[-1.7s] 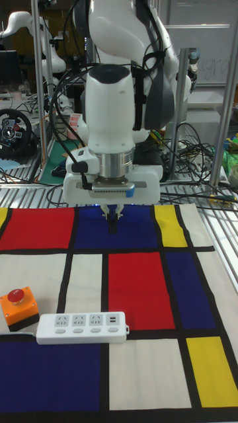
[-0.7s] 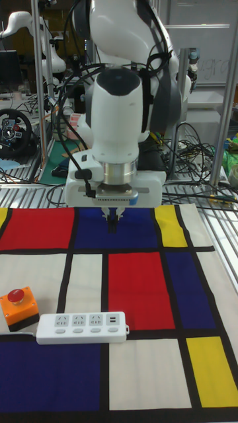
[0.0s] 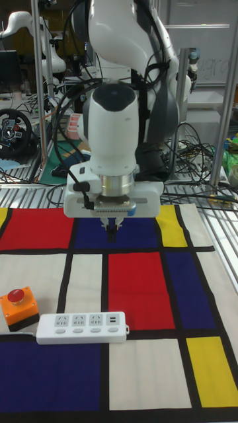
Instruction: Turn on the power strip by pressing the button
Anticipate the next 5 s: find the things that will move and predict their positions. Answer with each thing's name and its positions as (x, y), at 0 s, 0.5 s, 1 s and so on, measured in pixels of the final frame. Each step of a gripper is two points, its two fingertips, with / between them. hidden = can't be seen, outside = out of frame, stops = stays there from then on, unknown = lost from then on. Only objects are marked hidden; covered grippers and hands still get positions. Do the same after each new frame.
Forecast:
robot gripper: (109, 242)/(114, 242) (106, 250)/(110, 250) (102, 258)/(106, 258) (102, 260)/(106, 260) (101, 261)/(105, 261) (100, 262)/(104, 262) (101, 264)/(105, 264) (100, 271)/(104, 271) (98, 280)/(102, 280) (97, 289)/(101, 289) (97, 295)/(101, 295)

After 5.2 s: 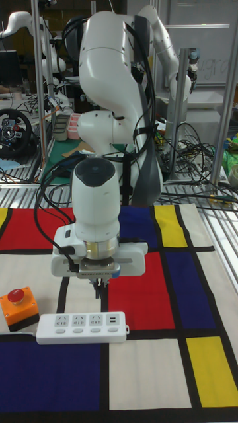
robot gripper: (97, 298)/(102, 298) (88, 306)/(92, 306) (82, 312)/(87, 312) (77, 319)/(82, 319) (74, 324)/(79, 323) (74, 325)/(79, 324) (74, 326)/(78, 326) (73, 329)/(78, 328) (72, 331)/(77, 331) (70, 334)/(74, 334) (72, 334)/(76, 334)

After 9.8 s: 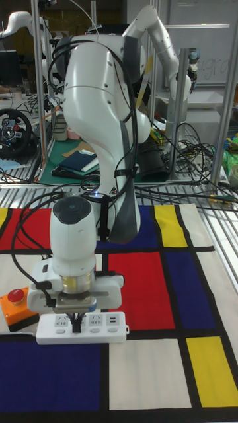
robot gripper: (74, 332)/(79, 332) (74, 333)/(79, 333) (74, 334)/(79, 334) (74, 336)/(79, 336) (74, 338)/(79, 338) (75, 336)/(79, 336) (75, 334)/(80, 334) (78, 330)/(82, 330) (79, 326)/(84, 326) (75, 328)/(80, 328) (72, 330)/(76, 329)

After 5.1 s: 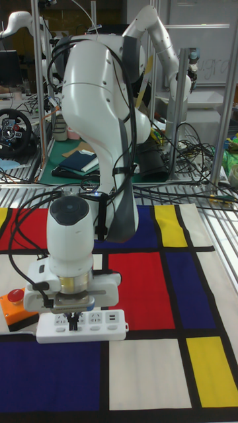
robot gripper: (71, 330)/(75, 330) (73, 330)/(78, 330) (75, 330)/(80, 330) (75, 330)/(80, 330) (75, 331)/(79, 331) (74, 332)/(79, 332) stops

